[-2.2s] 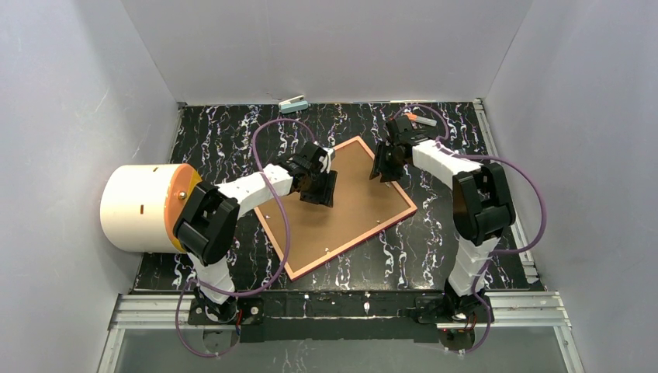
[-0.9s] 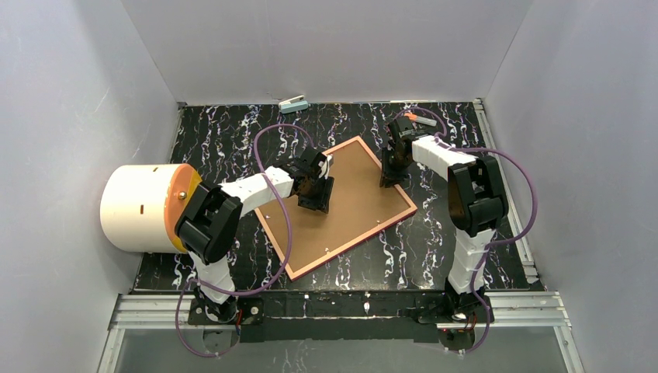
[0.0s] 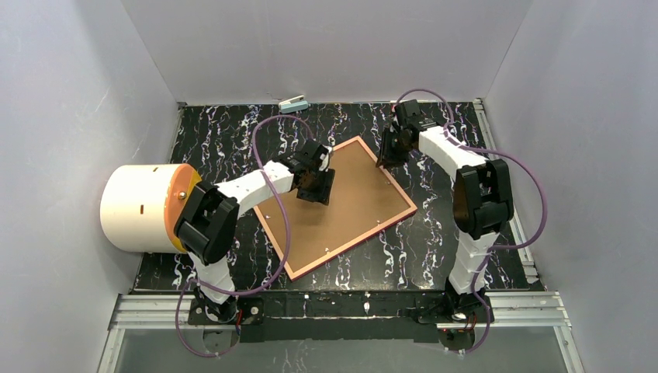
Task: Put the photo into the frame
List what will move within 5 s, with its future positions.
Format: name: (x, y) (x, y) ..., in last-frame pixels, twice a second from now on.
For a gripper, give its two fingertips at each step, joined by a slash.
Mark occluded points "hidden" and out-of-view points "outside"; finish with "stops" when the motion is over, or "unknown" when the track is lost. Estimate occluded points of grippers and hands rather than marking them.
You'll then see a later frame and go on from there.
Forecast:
robot's left gripper: (314, 200)/(327, 202) (290, 162)/(313, 161) (292, 161)/(313, 158) (300, 160)/(319, 157) (303, 162)/(316, 161) stops
robot's right gripper: (377, 165)/(383, 166) (379, 169)/(388, 172) (380, 174)/(389, 180) (380, 176)/(389, 182) (381, 178)/(389, 183) (381, 176)/(389, 181) (379, 167)/(388, 172) (380, 173)/(389, 179) (380, 175)/(389, 181) (378, 173)/(387, 177) (385, 169)/(396, 174)

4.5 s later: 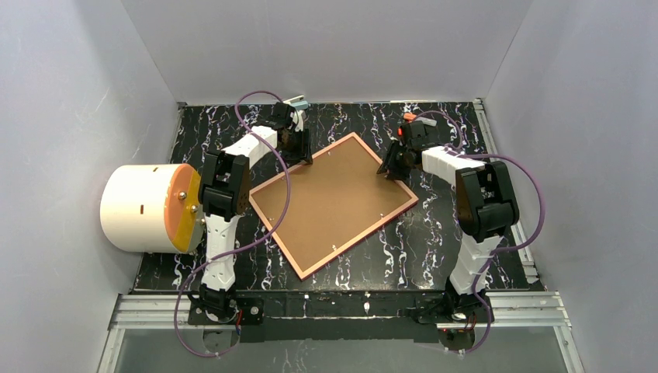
pink picture frame: (331, 200) (332, 200) (335, 205) (339, 212) (345, 210) (345, 210) (345, 210) (345, 210) (345, 210) (350, 209) (353, 208)
robot's left gripper: (302, 163)/(313, 162) (303, 164)/(312, 163) (305, 170)/(312, 169) (302, 180)/(309, 179) (293, 202)/(301, 200) (289, 205)/(302, 202) (274, 196)/(289, 192) (257, 208)/(273, 201) (257, 215)/(273, 208) (260, 216)/(274, 209) (283, 222)/(297, 215)
robot's right gripper: (378, 173)/(387, 177) (386, 169)/(398, 174) (396, 201)/(416, 211) (394, 206)/(408, 215) (389, 177)/(403, 184) (396, 172)/(413, 179) (333, 185)/(349, 188) (295, 191)/(307, 191) (295, 191)/(307, 189) (299, 193)/(303, 192) (303, 197)/(306, 197)

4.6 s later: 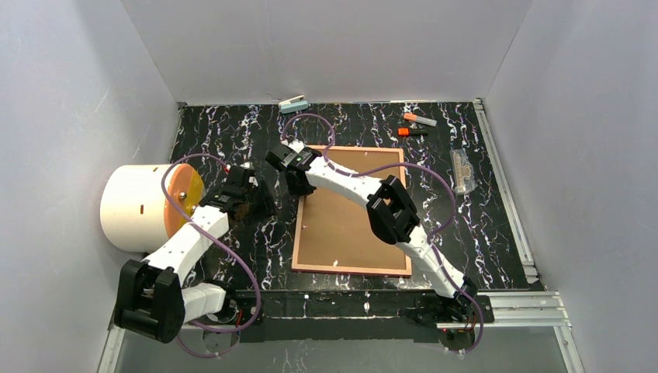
pink picture frame: (352, 209) (354, 208) (356, 207) (357, 205) (357, 202) (351, 193) (335, 181) (309, 167) (289, 160) (296, 166) (305, 170)
robot's left gripper: (265, 218)/(279, 212) (288, 221)/(302, 213) (305, 207)/(315, 200) (312, 204)/(316, 200) (313, 203)/(316, 200) (311, 184)/(315, 181) (305, 159)/(310, 158) (286, 145)/(291, 144) (272, 135)/(278, 134) (282, 140)/(289, 140) (296, 145)/(303, 146)
robot's right gripper: (302, 195)/(305, 194) (303, 193)/(306, 193) (304, 185)/(307, 186) (304, 180)/(308, 181) (309, 164)/(328, 170) (347, 164)/(362, 168) (340, 168)/(353, 170) (330, 132)/(346, 140) (328, 127)/(345, 138) (323, 126)/(341, 138) (320, 121)/(337, 134)

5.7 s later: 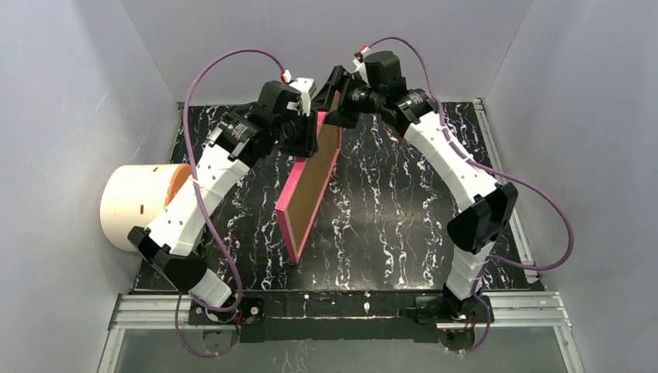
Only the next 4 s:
pink picture frame: (311, 173) (317, 173) (344, 178) (360, 198) (355, 199) (350, 200) stops
robot's left gripper: (307, 146)/(318, 148) (302, 140)/(332, 146) (306, 130)/(337, 137) (319, 144)/(350, 140) (274, 173)/(302, 163) (269, 194)/(296, 187) (272, 196)/(300, 189) (273, 196)/(300, 189) (251, 159)/(282, 149)
robot's right gripper: (305, 109)/(322, 120) (316, 123)/(332, 131) (343, 139)/(361, 147) (383, 175)/(400, 185) (381, 179)/(393, 190) (376, 176)/(390, 188) (388, 179)/(407, 191) (384, 181)/(400, 192) (418, 146)/(440, 159)

